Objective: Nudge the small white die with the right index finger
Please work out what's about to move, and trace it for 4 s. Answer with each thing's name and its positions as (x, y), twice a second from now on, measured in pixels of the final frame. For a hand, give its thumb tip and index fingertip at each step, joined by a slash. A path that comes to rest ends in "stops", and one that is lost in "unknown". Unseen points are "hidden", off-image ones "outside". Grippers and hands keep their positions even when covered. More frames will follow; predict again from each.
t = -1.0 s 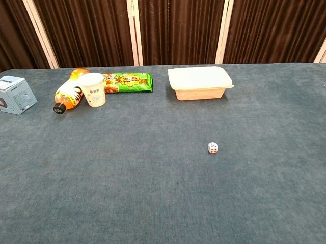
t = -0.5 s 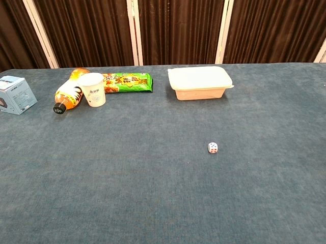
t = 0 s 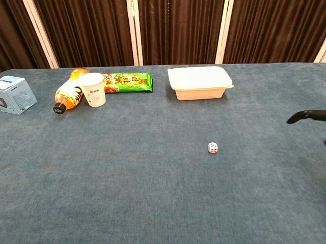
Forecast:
right robot hand: (324, 142)/(288, 122) (277, 149)/(243, 134) (240, 151)/(213, 142) (234, 152)/(210, 146) (238, 149)/(215, 143) (239, 152)/(216, 147) (242, 162)/(219, 158) (258, 145)/(228, 133) (310, 108)/(268, 68)

